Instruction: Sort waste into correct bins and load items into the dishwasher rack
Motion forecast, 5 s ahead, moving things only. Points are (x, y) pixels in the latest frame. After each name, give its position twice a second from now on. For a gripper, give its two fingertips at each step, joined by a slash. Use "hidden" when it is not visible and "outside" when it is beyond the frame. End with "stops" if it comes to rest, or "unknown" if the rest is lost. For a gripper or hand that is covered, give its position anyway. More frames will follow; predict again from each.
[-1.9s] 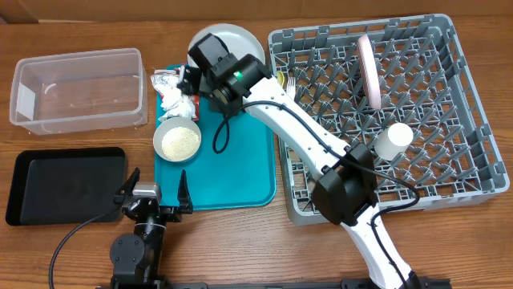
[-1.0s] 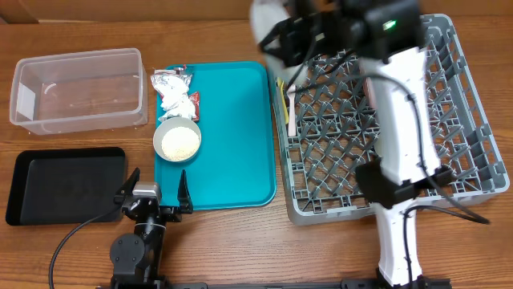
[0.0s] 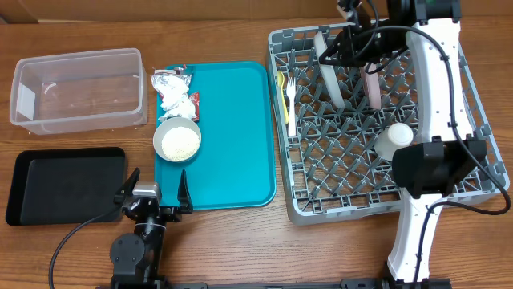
grey plate: (329, 69) (338, 57) (345, 55) (347, 67) (348, 79) (349, 84) stops
robot's left gripper: (140, 169)/(183, 171) (140, 169)/(183, 171) (140, 169)/(183, 171) (140, 169)/(183, 171) (140, 169)/(183, 171) (140, 169)/(183, 171) (140, 169)/(183, 171) (140, 169)/(183, 171) (151, 166)/(193, 173) (131, 165)/(181, 173) (147, 143)/(190, 144)
robot's right gripper: (322, 61)/(322, 61) (330, 52)/(330, 52) (335, 53)/(335, 53) (333, 67)/(333, 67) (336, 63)/(342, 64) (333, 53)/(346, 49) (348, 65)/(377, 58) (412, 126)/(471, 106) (399, 140)/(455, 126) stops

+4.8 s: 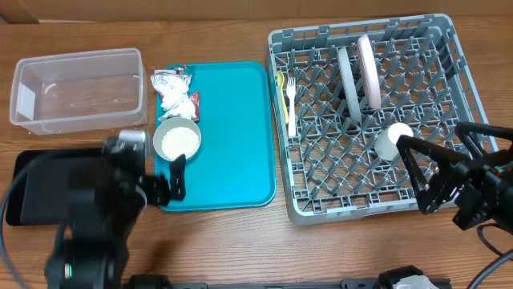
small grey bowl: (177, 140) (177, 140) (177, 140) (177, 140) (177, 140) (169, 144) (155, 150) (108, 166) (97, 179) (78, 183) (74, 181)
white rice: (180, 143) (180, 143) (180, 143) (180, 143) (180, 143) (170, 147) (155, 153) (105, 172) (96, 192) (90, 207) (90, 208)
robot's left gripper: (137, 151)/(183, 155) (161, 146)/(199, 144) (179, 144)/(207, 144) (188, 135)/(204, 137) (200, 141)/(201, 141) (196, 148)/(196, 148) (175, 141)/(175, 141) (114, 149)/(114, 149) (101, 167)/(101, 167) (75, 178)/(75, 178) (74, 176)/(74, 176)

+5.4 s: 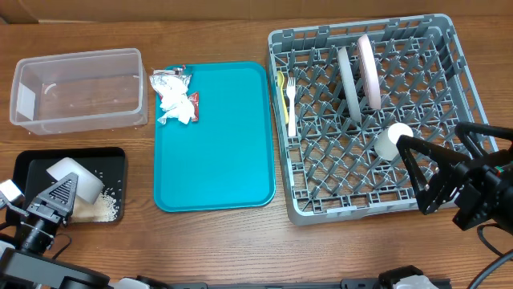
small grey bowl: (75, 181) (76, 181) (101, 168) (126, 156) (143, 107) (203, 55) (251, 42) (268, 45) (279, 43) (283, 40) (290, 46)
robot's left gripper: (75, 176)/(75, 176) (76, 176)/(76, 176) (82, 179)/(81, 179) (109, 166)/(109, 166) (163, 114)/(164, 114) (216, 45)/(216, 45) (292, 55)/(292, 55) (295, 63)/(295, 63) (279, 22)/(279, 22) (282, 29)/(282, 29) (290, 36)/(290, 36)

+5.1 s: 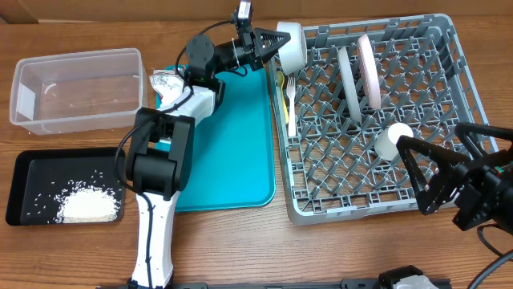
small grey bowl: (291, 47) (299, 47) (304, 45) (302, 52) (299, 60) (296, 64) (293, 66) stops
robot's left gripper: (290, 37)/(290, 37) (297, 37)/(297, 37) (301, 34)/(301, 34) (300, 39)/(300, 38) (301, 48)/(301, 41) (294, 53)/(294, 36) (282, 58)/(281, 39) (271, 67)/(271, 47) (267, 65)/(266, 46) outside (142, 67)/(191, 55)

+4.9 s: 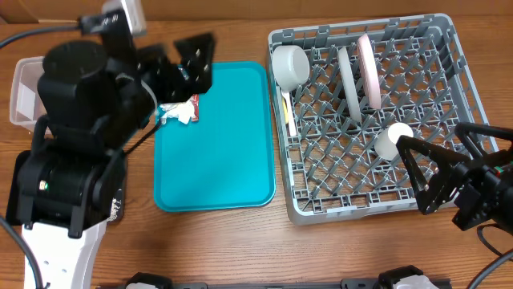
crumpled white napkin: (176, 101) (176, 101) (176, 102) (177, 103) (146, 88) (105, 95) (99, 96) stops
red sauce packet: (194, 107) (194, 107) (194, 107) (194, 107) (194, 107) (194, 107) (194, 107) (194, 107) (195, 108) (196, 110) (156, 85)
crumpled foil wrapper: (170, 84) hidden hidden hidden (167, 95) stops
robot's left gripper: (162, 50)/(207, 38) (162, 95)/(198, 92) (161, 106)/(192, 103) (181, 108)/(182, 108) (169, 83)/(169, 83) (91, 79)/(118, 67) (170, 75)/(189, 75) (189, 106)/(203, 103) (191, 106)/(205, 102) (199, 106)/(199, 106) (166, 68)/(166, 68)

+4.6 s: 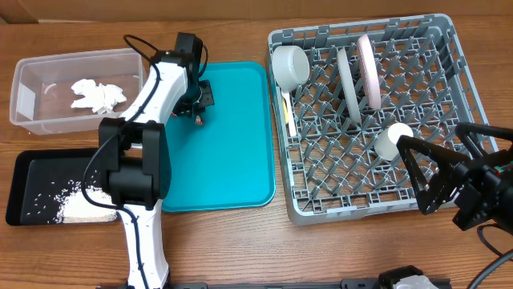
red sauce packet: (196, 110) (146, 79) (132, 89) (130, 94) stops
robot's left gripper: (199, 110)/(199, 110) (147, 61)/(147, 61) (112, 89)/(133, 82) (161, 81)/(181, 78) (168, 97)/(183, 97) (178, 105)/(178, 105) (183, 105)/(183, 105) (179, 91)/(195, 91) (179, 92)/(192, 92) (179, 91)/(188, 91) (178, 95)/(179, 95)

